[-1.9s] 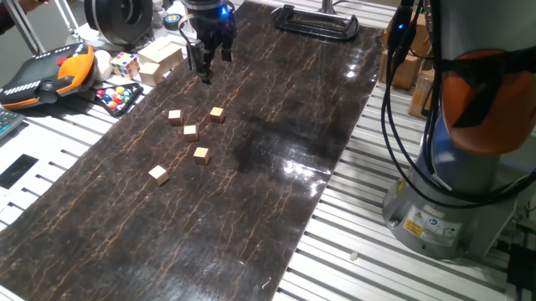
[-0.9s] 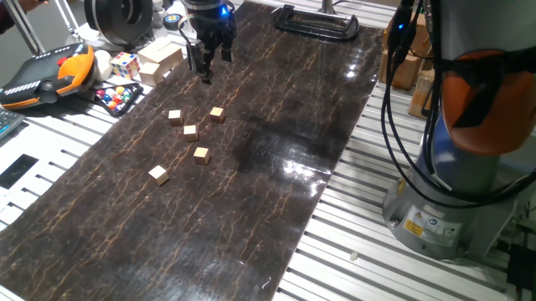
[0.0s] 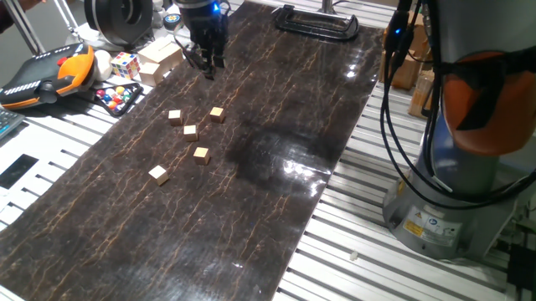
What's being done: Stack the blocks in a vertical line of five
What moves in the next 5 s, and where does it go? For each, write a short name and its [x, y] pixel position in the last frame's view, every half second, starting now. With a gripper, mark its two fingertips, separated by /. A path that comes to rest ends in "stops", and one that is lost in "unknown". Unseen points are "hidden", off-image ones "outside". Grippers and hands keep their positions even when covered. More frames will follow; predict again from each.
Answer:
gripper: [212, 76]/[220, 67] [215, 72]/[215, 72] [206, 87]/[206, 87] [201, 105]/[201, 105] [200, 120]/[200, 120] [198, 125]/[198, 125] [196, 131]/[196, 131] [199, 142]/[199, 142] stops

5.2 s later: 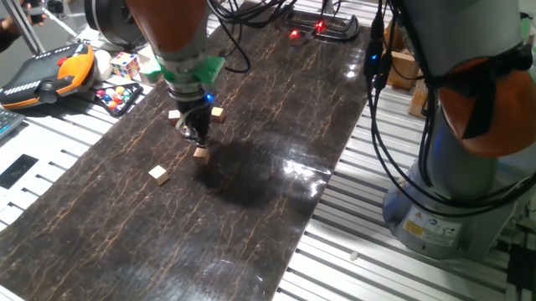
small wooden cube: [202, 156] [202, 156] [202, 156] [202, 156] [202, 156] [202, 156] [202, 155] [202, 155] [198, 145] [193, 129] [190, 123]
gripper: [202, 143]/[202, 143] [202, 143]/[202, 142] [199, 148]/[205, 136] [196, 156]/[206, 133] [197, 162]/[206, 142] [198, 164]/[206, 145] [198, 163]/[205, 146] [199, 160]/[203, 150] [197, 150]/[200, 141] [193, 133]/[196, 124] [191, 129]/[194, 120]

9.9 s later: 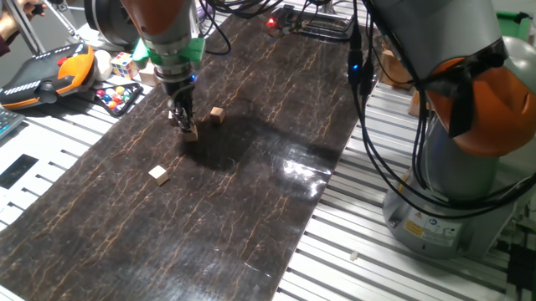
gripper: [186, 128]/[188, 119] [187, 128]/[189, 119] [187, 129]/[189, 120] [187, 129]/[189, 119] [186, 129]/[189, 117] [186, 123]/[190, 109] [193, 104]/[198, 90] [203, 101]/[209, 89] [209, 106]/[215, 95] [210, 113]/[216, 102] [212, 116]/[217, 105]

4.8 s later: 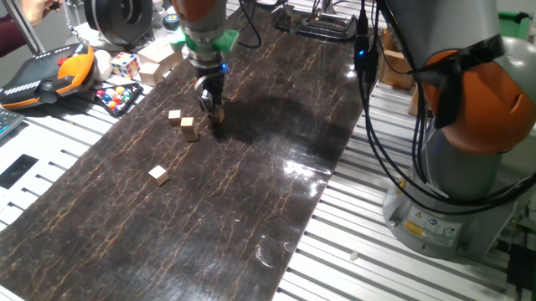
small wooden cube: [217, 115] [217, 115] [217, 113] [214, 104] [205, 96] [196, 98] [190, 106] [187, 110] [185, 111] stops
gripper: [211, 115]/[217, 104] [214, 118]/[219, 107] [215, 118]/[218, 111] [211, 107]/[217, 100] [200, 97]/[208, 91] [190, 102]/[199, 96] [183, 108]/[194, 103] [180, 111]/[192, 108] [179, 112]/[191, 110] stops

